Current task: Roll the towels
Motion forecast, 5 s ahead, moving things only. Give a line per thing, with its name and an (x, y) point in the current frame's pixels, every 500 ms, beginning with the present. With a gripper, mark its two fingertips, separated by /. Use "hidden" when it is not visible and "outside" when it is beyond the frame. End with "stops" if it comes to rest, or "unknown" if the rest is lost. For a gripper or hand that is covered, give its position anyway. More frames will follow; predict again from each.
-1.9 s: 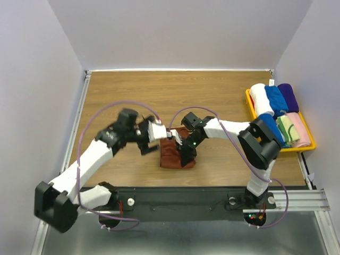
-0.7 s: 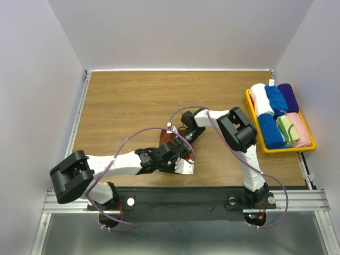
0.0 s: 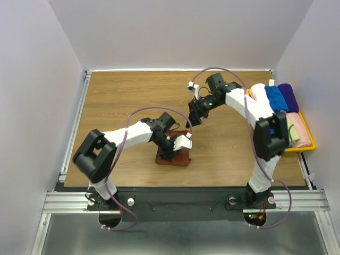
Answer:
brown towel: (174, 148) (174, 146) (174, 146) (174, 146) (174, 152) (172, 152) (172, 152) (172, 153) (175, 157) stops
robot's left gripper: (172, 157)/(171, 161) (173, 154)/(173, 156) (173, 154)/(174, 155) (172, 151)/(173, 153) (145, 117)/(150, 126) (144, 128)/(149, 145) (168, 151)/(165, 170) (169, 150)/(167, 164) (174, 159)/(173, 166) (175, 163)/(174, 168) (175, 161)/(175, 163)
robot's right gripper: (186, 127)/(190, 121) (194, 141)/(198, 127) (177, 162)/(178, 145) (178, 155)/(178, 155) (178, 163)/(178, 162) (173, 163)/(173, 162) (175, 161)/(175, 162) (176, 161)/(176, 162) (175, 147)/(179, 144) (198, 118)/(203, 111) (200, 145)/(204, 132)

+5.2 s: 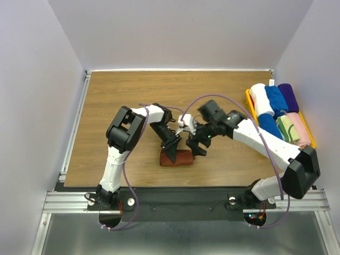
brown towel: (177, 158) (176, 158) (176, 157) (177, 156) (178, 155) (178, 155) (177, 155) (179, 154) (180, 151) stops
robot's left gripper: (175, 160)/(175, 161) (174, 160)/(175, 160) (174, 159)/(175, 160) (159, 133)/(161, 141) (148, 129)/(153, 146) (168, 145)/(168, 163) (171, 150)/(170, 159) (173, 152)/(173, 157) (174, 149)/(174, 153) (175, 148)/(174, 151) (175, 148)/(174, 150)
robot's right gripper: (192, 154)/(195, 140) (181, 167)/(181, 151) (180, 162)/(180, 155) (182, 159)/(182, 155) (180, 157)/(181, 154) (178, 156)/(179, 154) (178, 157)/(179, 155) (183, 144)/(187, 135) (192, 129)/(197, 120) (190, 144)/(194, 133) (182, 158)/(184, 144)

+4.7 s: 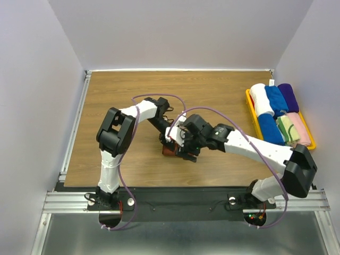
brown towel: (179, 149) (179, 149) (179, 149) (179, 149) (204, 130) (236, 106) (292, 115) (300, 123) stops
robot's left gripper: (175, 148)/(174, 151) (174, 148)/(174, 150) (174, 147)/(174, 149) (167, 140)/(167, 145) (139, 103)/(147, 116) (154, 101)/(164, 114) (155, 104)/(167, 115) stops
robot's right gripper: (184, 158)/(186, 144) (181, 156)/(183, 142) (180, 154)/(181, 144) (180, 150)/(181, 147) (190, 146)/(192, 143) (237, 110)/(241, 109) (301, 124)/(305, 124) (304, 130)/(308, 129) (305, 128)/(310, 128) (302, 128)/(307, 127) (297, 129)/(302, 129)

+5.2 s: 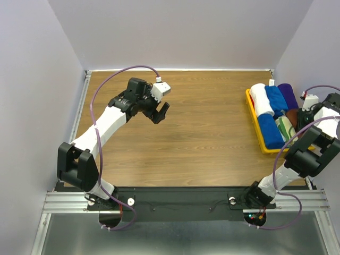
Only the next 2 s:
robot's left gripper: (154, 105)/(165, 117) (154, 105)/(165, 117) (153, 105)/(164, 117) (133, 91)/(147, 100) (115, 98)/(131, 105)
robot's right gripper: (296, 130)/(301, 130) (294, 129)/(306, 129) (296, 124)/(311, 123) (270, 102)/(288, 98) (210, 108)/(223, 102)

